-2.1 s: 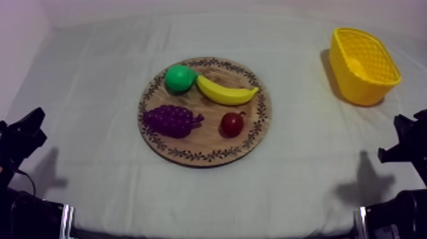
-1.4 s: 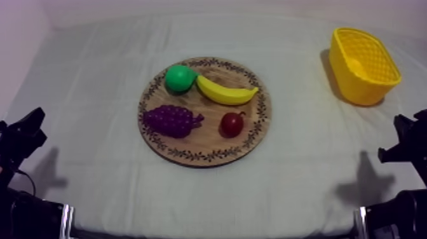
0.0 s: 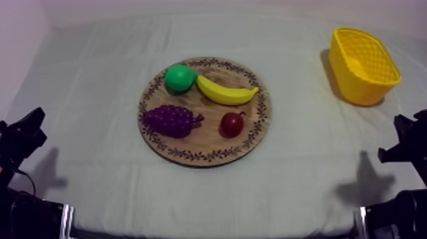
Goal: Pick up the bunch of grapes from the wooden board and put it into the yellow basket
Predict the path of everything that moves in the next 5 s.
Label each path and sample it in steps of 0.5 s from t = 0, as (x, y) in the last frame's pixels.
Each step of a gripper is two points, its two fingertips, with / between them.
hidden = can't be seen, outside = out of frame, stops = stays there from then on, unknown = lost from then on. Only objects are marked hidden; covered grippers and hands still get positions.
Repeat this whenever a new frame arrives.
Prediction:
robot's right gripper: (401, 121)/(401, 121) (401, 121)/(401, 121) (399, 120)/(400, 120) (397, 86)/(397, 85) (361, 23)/(361, 22) outside (223, 2)/(224, 1) (180, 38)/(180, 38) (175, 67)/(175, 66) (165, 81)/(172, 63) (161, 104)/(178, 53)

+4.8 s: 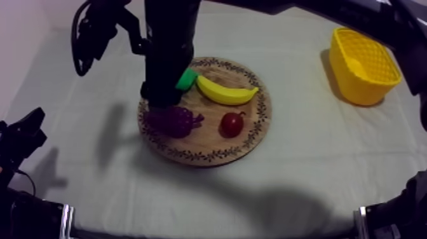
purple bunch of grapes: (172, 121) (172, 121) (172, 121) (172, 121) (174, 114) (200, 66) (283, 24) (343, 8) (350, 27) (358, 46) (362, 69)
robot's right gripper: (160, 100)/(176, 54) (164, 111)/(179, 61) (170, 129)/(182, 85) (168, 135)/(180, 96) (174, 126)/(181, 97) (199, 85)/(210, 54) (271, 9)/outside outside (378, 16)/(402, 16) (364, 41)/(387, 40) (351, 49)/(379, 48)

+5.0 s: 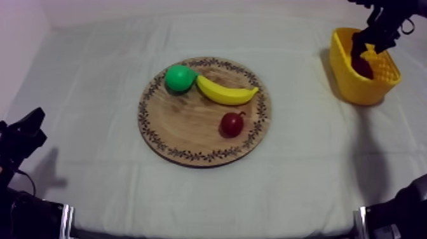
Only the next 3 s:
robot's right gripper: (351, 49)/(379, 48) (371, 30)/(400, 29) (398, 29)/(426, 30) (401, 75)/(426, 73) (400, 115)/(404, 114) (399, 120)/(401, 120) (399, 123)/(400, 123)

